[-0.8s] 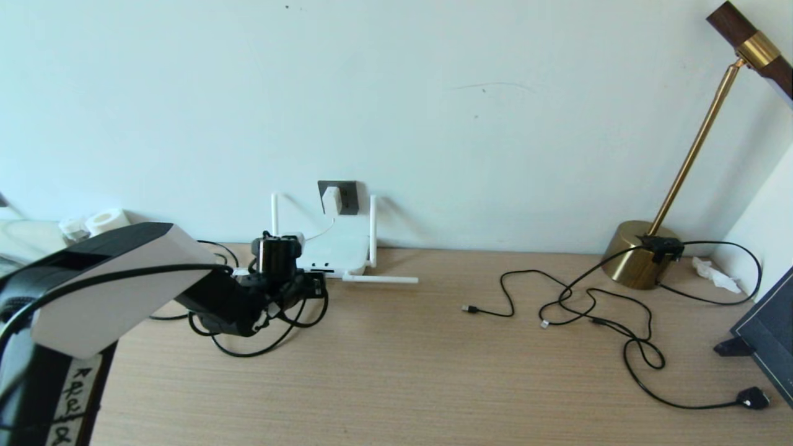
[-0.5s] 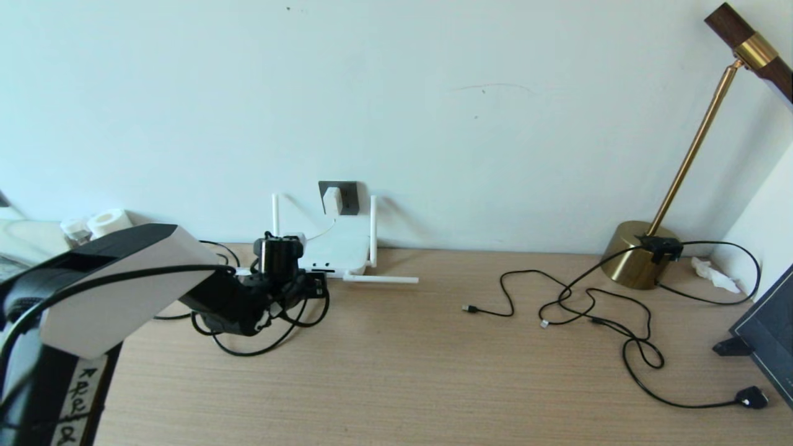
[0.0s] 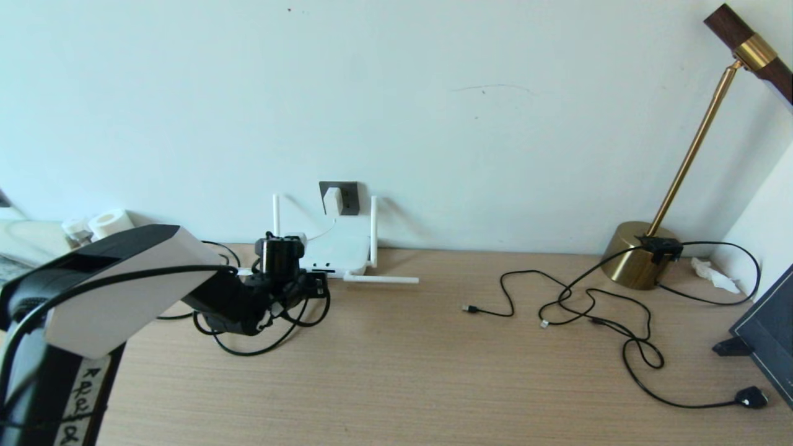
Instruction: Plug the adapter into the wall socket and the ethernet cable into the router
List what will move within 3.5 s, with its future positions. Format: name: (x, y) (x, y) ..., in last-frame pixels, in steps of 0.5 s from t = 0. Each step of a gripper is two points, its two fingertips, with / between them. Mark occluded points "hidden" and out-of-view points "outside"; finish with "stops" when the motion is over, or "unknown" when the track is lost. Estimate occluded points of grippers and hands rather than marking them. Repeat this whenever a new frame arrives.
black robot gripper: (307, 273)/(317, 274) (307, 273)/(317, 274) (306, 273)/(316, 274) (305, 273)/(315, 274) (294, 273)/(322, 277) (282, 253)/(320, 257) (172, 253)/(204, 256) (32, 302)/(46, 308)

